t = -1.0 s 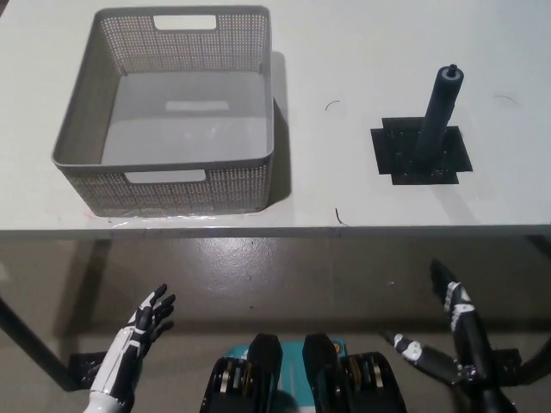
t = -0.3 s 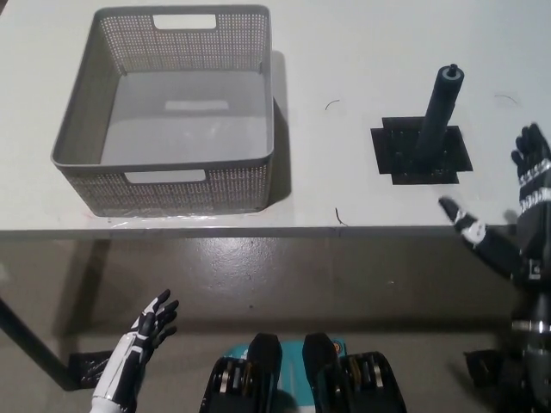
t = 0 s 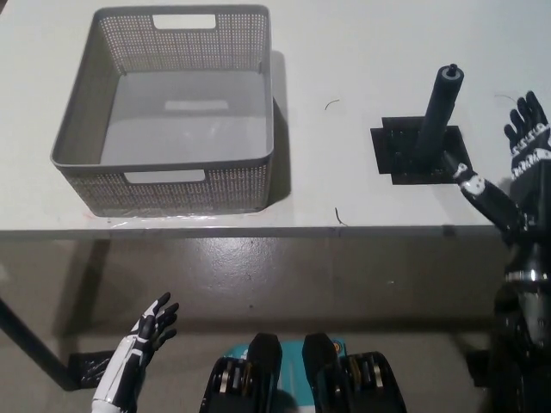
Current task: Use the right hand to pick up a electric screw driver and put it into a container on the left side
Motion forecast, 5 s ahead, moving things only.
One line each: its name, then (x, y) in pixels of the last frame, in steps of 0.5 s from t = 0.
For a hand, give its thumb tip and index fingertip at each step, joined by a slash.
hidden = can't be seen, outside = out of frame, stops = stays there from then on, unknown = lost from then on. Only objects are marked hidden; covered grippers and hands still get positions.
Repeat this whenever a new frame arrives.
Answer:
black electric screwdriver: (439, 115) (439, 115) (439, 115) (439, 115) (440, 115) (441, 114) (438, 98) (408, 59) (340, 20) (255, 14) (207, 54)
right robot hand: (445, 153)/(529, 92) (425, 123)/(495, 80) (424, 126)/(478, 103) (412, 109)/(462, 93) (409, 100)/(434, 86) (419, 91)/(421, 83) (419, 74)/(421, 62) (412, 52)/(417, 35) outside (180, 0)/(195, 0) (177, 18)/(184, 0)

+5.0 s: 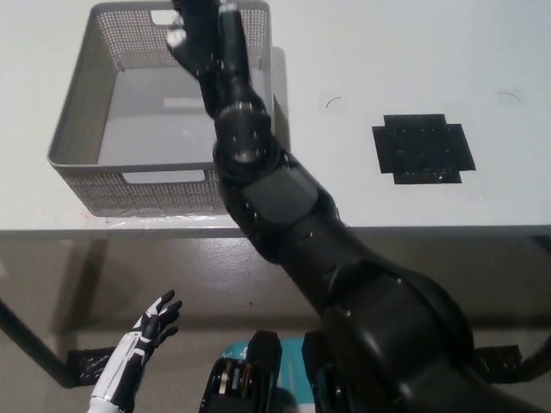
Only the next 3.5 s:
black electric screwdriver: (207, 54) (226, 105) (225, 113) (216, 134) (223, 128) (226, 127) (219, 129) (226, 128)
left robot hand: (156, 316)/(173, 291) (159, 312)/(175, 287) (169, 315)/(185, 290) (175, 318)/(191, 293) (176, 321)/(191, 296) (176, 325)/(190, 302) (158, 336)/(174, 313) (139, 349)/(158, 325)
right robot hand: (177, 18)/(184, 0) (206, 83)/(205, 69) (185, 79)/(220, 46) (181, 78)/(235, 28) (259, 79)/(321, 17) (384, 134)/(457, 59) (433, 308)/(502, 234) (418, 367)/(468, 312)

